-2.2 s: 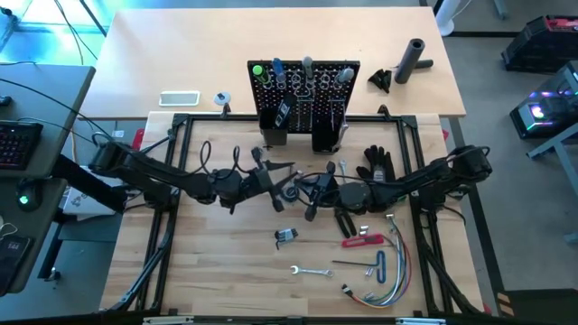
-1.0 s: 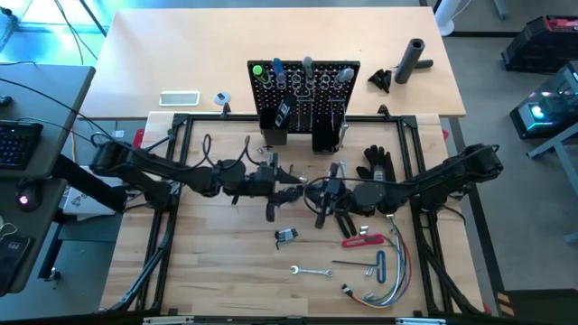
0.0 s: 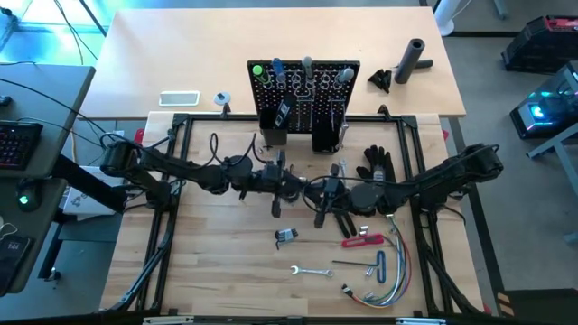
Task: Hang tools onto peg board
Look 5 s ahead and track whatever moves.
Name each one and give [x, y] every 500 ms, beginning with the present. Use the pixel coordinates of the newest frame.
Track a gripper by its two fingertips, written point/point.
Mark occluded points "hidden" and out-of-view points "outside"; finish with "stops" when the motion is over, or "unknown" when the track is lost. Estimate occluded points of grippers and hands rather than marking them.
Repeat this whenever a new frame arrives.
small silver wrench: [303, 181] [303, 155] [323, 148] [326, 154] [328, 160] [328, 162] [327, 162] [321, 161] [315, 162] [316, 171] [317, 172]
robot's left gripper: [311, 183]/[311, 184] [310, 158]/[310, 159] [328, 152]/[328, 152] [332, 148]/[332, 148] [332, 160]/[332, 160] [327, 162]/[327, 162] [327, 162]/[327, 163] [324, 163]/[324, 163] [317, 164]/[317, 164] [324, 172]/[324, 173] [324, 174]/[324, 174]
robot's right gripper: [298, 190]/[298, 189] [315, 198]/[317, 192] [325, 206]/[328, 200] [327, 207]/[330, 201] [329, 204]/[332, 198] [346, 185]/[350, 179] [343, 189]/[346, 183] [359, 176]/[361, 169] [363, 178]/[363, 171] [338, 181]/[339, 174] [314, 185]/[315, 176]

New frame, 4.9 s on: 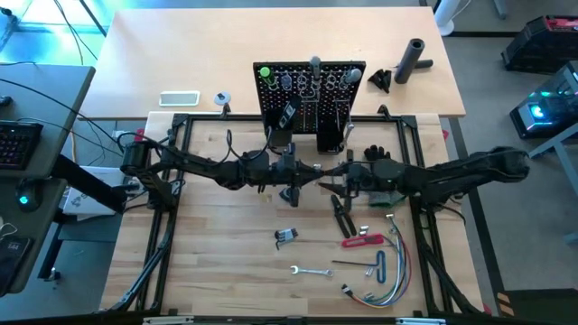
small silver wrench: [317, 172] [316, 173] [315, 172] [312, 164] [309, 154] [305, 144] stops
robot's left gripper: [324, 173]/[324, 173] [324, 175]/[324, 175] [319, 173]/[319, 177] [298, 159]/[299, 164] [291, 164]/[292, 169] [290, 167]/[291, 173] [290, 167]/[291, 172] [291, 166]/[292, 172] [291, 167]/[292, 172] [286, 172]/[287, 177] [284, 177]/[285, 182]
robot's right gripper: [318, 184]/[319, 175] [309, 183]/[309, 178] [309, 181]/[309, 181] [306, 172]/[306, 171] [301, 160]/[301, 160] [298, 152]/[298, 152] [299, 148]/[299, 148] [299, 147]/[299, 147] [298, 147]/[299, 145] [297, 161]/[300, 156] [311, 183]/[313, 176]

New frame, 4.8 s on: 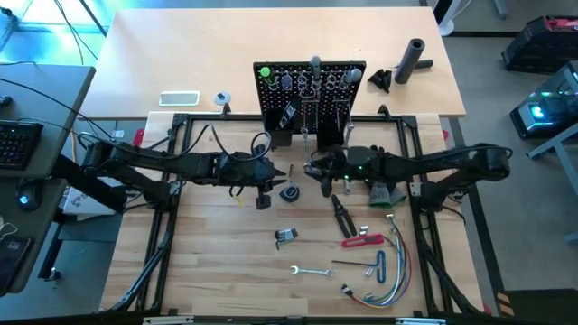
silver combination wrench: [344, 177] [344, 177] [344, 177] [344, 176] [343, 174] [330, 175] [316, 195] [308, 207] [304, 208] [300, 213] [297, 220]
robot's left gripper: [285, 174]/[286, 179] [283, 180]/[284, 185] [283, 181]/[283, 186] [291, 191]/[291, 195] [299, 198]/[300, 203] [299, 197]/[300, 202] [300, 195]/[300, 200] [300, 201]/[300, 206] [296, 204]/[295, 213] [296, 202]/[294, 213] [295, 213]/[291, 223]
robot's right gripper: [304, 173]/[307, 166] [317, 194]/[319, 186] [337, 197]/[342, 190] [344, 194]/[349, 190] [340, 191]/[345, 186] [340, 192]/[342, 189] [327, 209]/[329, 205] [316, 212]/[317, 208] [308, 211]/[309, 206] [304, 218]/[304, 213] [300, 222]/[300, 217]

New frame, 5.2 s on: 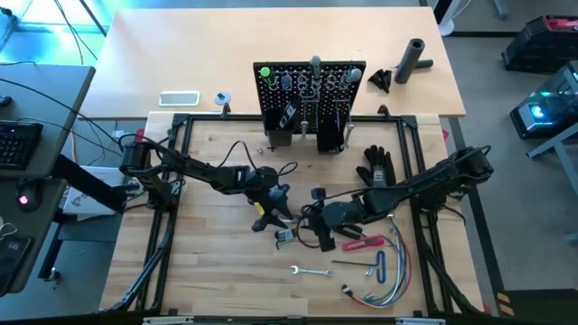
silver combination wrench: [295, 222] [294, 225] [293, 227] [291, 229] [300, 213] [312, 193] [320, 183] [321, 178] [320, 168] [317, 155] [317, 142]
robot's left gripper: [292, 220]/[288, 228] [291, 226]/[289, 229] [286, 233]/[286, 233] [288, 231]/[288, 231] [301, 218]/[301, 219] [314, 194]/[314, 194] [321, 186]/[321, 187] [322, 180]/[322, 180] [315, 173]/[315, 176] [303, 166]/[303, 169] [302, 169]/[302, 172]
robot's right gripper: [300, 226]/[300, 221] [298, 229]/[297, 224] [299, 233]/[297, 228] [307, 229]/[306, 217] [330, 220]/[331, 207] [323, 211]/[325, 200] [317, 197]/[318, 185] [307, 186]/[307, 184] [307, 180]/[307, 180] [308, 164]/[308, 164] [310, 157]/[310, 157]

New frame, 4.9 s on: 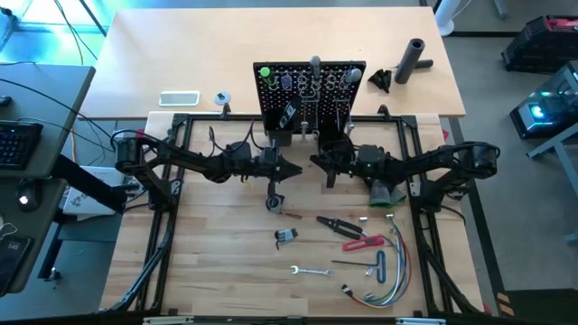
robot's left gripper: [302, 169]/[302, 172] [302, 170]/[302, 172] [302, 170]/[302, 172] [302, 175]/[302, 177] [301, 188]/[301, 190] [296, 208]/[295, 210] [291, 227]/[290, 229] [285, 248]/[284, 250] [277, 241]/[277, 244] [281, 235]/[279, 244] [287, 232]/[285, 245]
robot's right gripper: [310, 158]/[310, 158] [312, 153]/[312, 153] [313, 151]/[313, 151] [312, 156]/[314, 153] [311, 168]/[313, 163] [311, 190]/[313, 184] [319, 236]/[318, 229] [332, 266]/[329, 258] [332, 259]/[332, 250] [322, 254]/[323, 243] [315, 245]/[317, 233]

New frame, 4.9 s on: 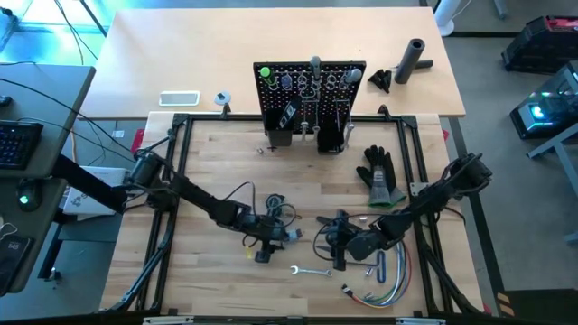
hex key set: [290, 237] [290, 232] [291, 227] [291, 223] [292, 223] [293, 222] [295, 222] [295, 222] [295, 222] [298, 220] [301, 218]
robot's left gripper: [287, 236]/[284, 248] [288, 236]/[287, 238] [291, 228]/[291, 228] [289, 226]/[289, 226] [283, 221]/[282, 225] [284, 225]/[283, 230] stops
robot's right gripper: [316, 247]/[317, 234] [316, 243]/[318, 230] [317, 242]/[319, 230] [313, 241]/[315, 229] [300, 242]/[301, 230] [300, 238]/[301, 226] [296, 246]/[297, 235] [294, 245]/[295, 234] [291, 235]/[294, 225] [292, 228]/[296, 218] [293, 225]/[298, 216]

